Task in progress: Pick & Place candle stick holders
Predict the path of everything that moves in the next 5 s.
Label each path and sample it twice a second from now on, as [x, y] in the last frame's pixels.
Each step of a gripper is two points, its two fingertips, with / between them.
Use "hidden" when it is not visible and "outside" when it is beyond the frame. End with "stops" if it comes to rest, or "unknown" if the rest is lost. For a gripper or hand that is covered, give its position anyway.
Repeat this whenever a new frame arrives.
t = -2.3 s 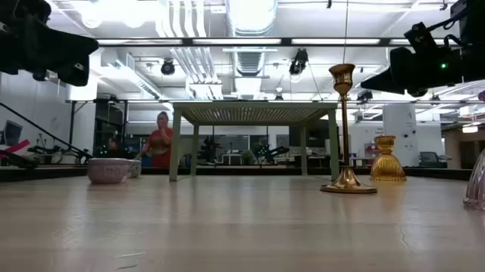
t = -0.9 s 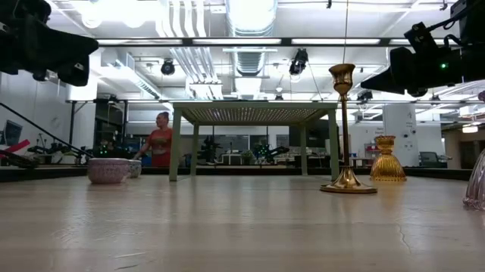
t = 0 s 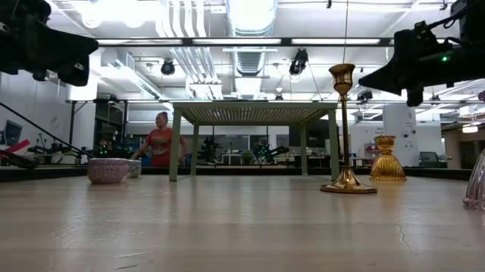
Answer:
amber glass candlestick holder: [387, 159] [387, 159] [387, 159] [387, 159] [387, 159] [387, 159] [387, 159] [385, 159] [383, 158] [379, 152] [366, 135]
robot's right gripper: [358, 85]/[358, 85] [371, 91]/[376, 95] [366, 110]/[386, 118] [369, 135]/[390, 135] [375, 146]/[396, 143] [374, 147]/[395, 144] [378, 151]/[392, 148] [376, 149]/[388, 147] [377, 155]/[386, 154] [370, 148]/[377, 147] [355, 129]/[362, 128]

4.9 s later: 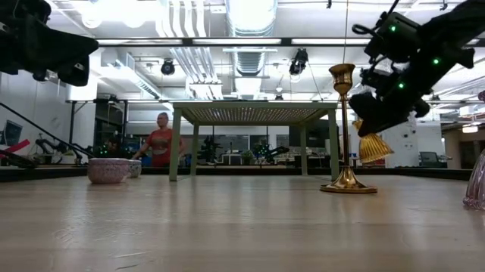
amber glass candlestick holder: [369, 141] [353, 107] [330, 82] [308, 84] [293, 96] [288, 102] stops
robot's right gripper: [359, 134]/[365, 133] [343, 99]/[349, 98] [323, 74]/[328, 74] [298, 77]/[303, 79] [287, 91]/[292, 92] [284, 98]/[289, 98] [284, 99]/[290, 100] [286, 93]/[296, 95] [292, 77]/[303, 80] [298, 39]/[304, 46] [310, 29]/[311, 39]

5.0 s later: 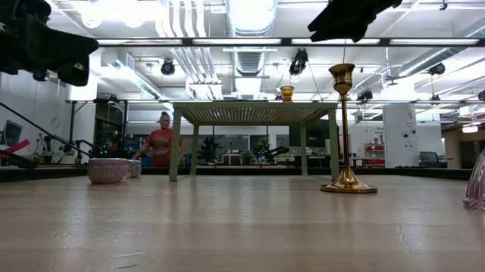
pink glass candlestick holder: [483, 157] [483, 157] [483, 157] [483, 157] [483, 157] [483, 157] [483, 157] [483, 157] [483, 157] [479, 143] [473, 110]
robot's right gripper: [310, 29]/[311, 39] [349, 27]/[340, 41] outside/[433, 16] outside outside/[483, 90] outside/[473, 107] outside outside/[477, 143] outside/[467, 137] outside/[474, 135] outside/[460, 122]

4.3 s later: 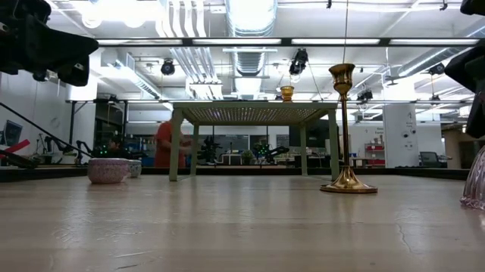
pink glass candlestick holder: [482, 156] [476, 124] [469, 91] [422, 72] [375, 54] [327, 36] [314, 57] [301, 78] [293, 90] stops
robot's right gripper: outside/[474, 137] outside/[468, 132] [468, 71]/[443, 82] [429, 15]/[411, 32] [355, 1]/[352, 12] [316, 27]/[319, 33] [293, 63]/[299, 66] [282, 83]/[288, 85] [283, 89]/[290, 92] [282, 87]/[288, 89] [281, 86]/[288, 88]

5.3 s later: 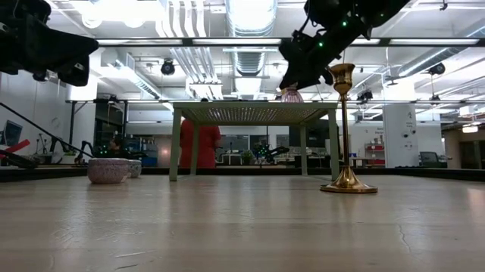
robot's right gripper: [281, 88]/[288, 90] [281, 91]/[288, 93] [277, 87]/[289, 91] [276, 72]/[290, 78] [276, 51]/[288, 59] [274, 24]/[277, 32] [288, 1]/[288, 1] outside outside [347, 20]/[347, 20] [360, 46]/[360, 46]

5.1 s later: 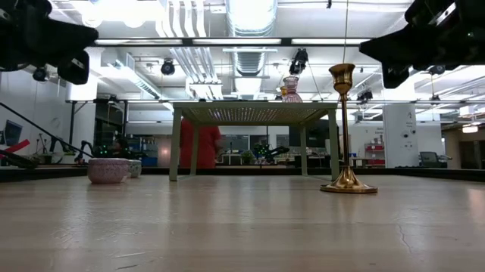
robot's left gripper: [93, 26]/[91, 23] [97, 25]/[94, 22] [115, 7]/outside outside outside [52, 32]/outside outside outside outside outside outside

